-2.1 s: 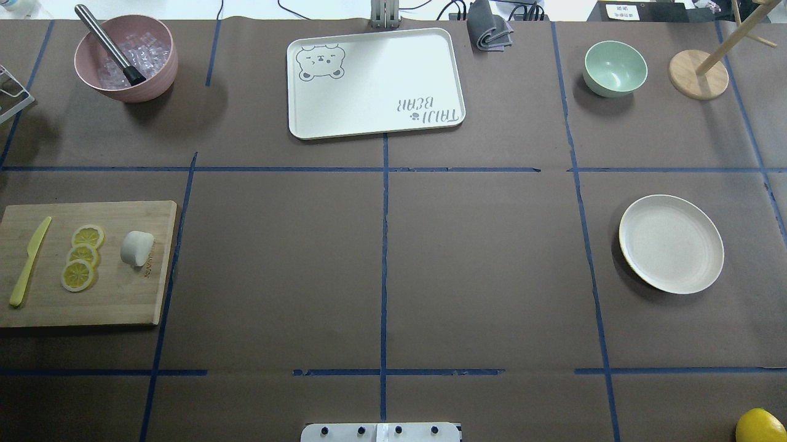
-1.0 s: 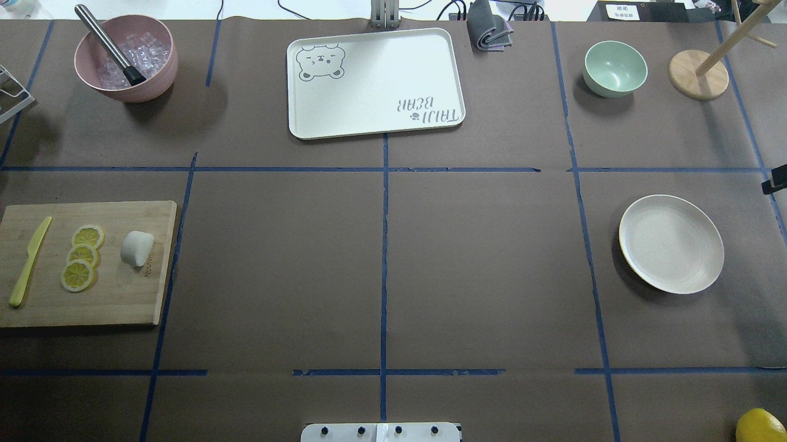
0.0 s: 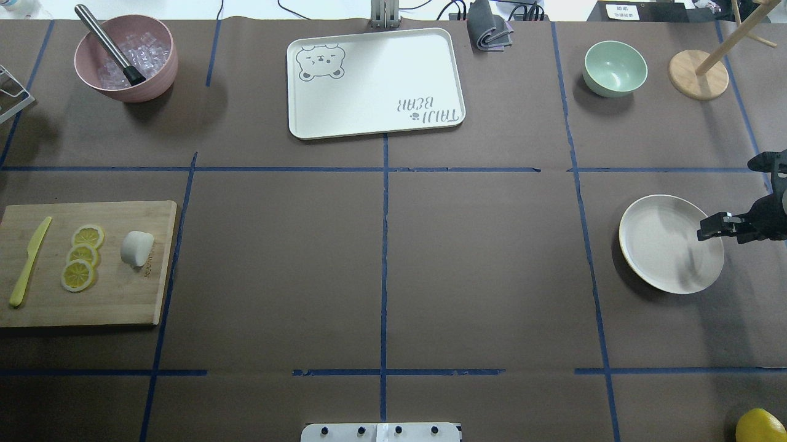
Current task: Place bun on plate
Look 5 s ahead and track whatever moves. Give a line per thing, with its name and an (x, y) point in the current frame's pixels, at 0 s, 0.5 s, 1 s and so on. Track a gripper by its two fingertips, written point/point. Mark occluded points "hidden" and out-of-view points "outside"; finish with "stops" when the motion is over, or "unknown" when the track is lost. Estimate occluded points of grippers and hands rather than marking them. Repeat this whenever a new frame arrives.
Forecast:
round white plate: (670, 243) (664, 241) (657, 240) (600, 225) (524, 204) (450, 192) (390, 211) (374, 228) stops
robot's right gripper: (697, 236)/(739, 238) (704, 241)/(722, 243) (705, 242)/(709, 242) (685, 220)/(688, 220) (604, 173)/(606, 173) (498, 194)/(500, 194) (439, 216)/(441, 216) (412, 238)/(421, 240) (434, 197)/(470, 206) (553, 127)/(600, 132) (738, 124)/(784, 117)

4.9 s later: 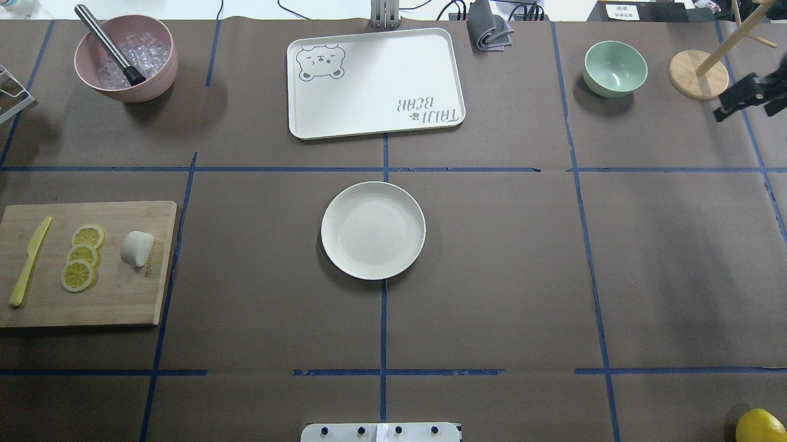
white bun: (136, 248) (136, 248) (136, 248) (136, 248) (136, 248) (136, 248) (140, 246) (196, 215) (294, 206) hidden hidden
robot's left gripper: outside outside outside (38, 193)/(82, 201) (95, 233)/(138, 241) (109, 248)/(151, 258) (131, 253)/(145, 256) (192, 224)/(195, 225) (297, 210)/(301, 210) (380, 235)/(383, 235) (373, 240)/(397, 240)
robot's right gripper: (719, 120)/(765, 115) outside outside stops

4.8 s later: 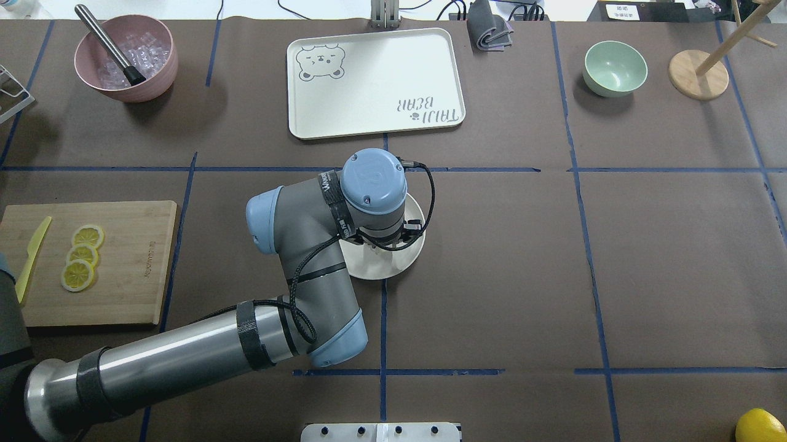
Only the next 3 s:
robot's left gripper: (381, 243)/(390, 242) (352, 223)/(398, 222) (239, 169)/(284, 172) (89, 126)/(131, 137) outside outside outside

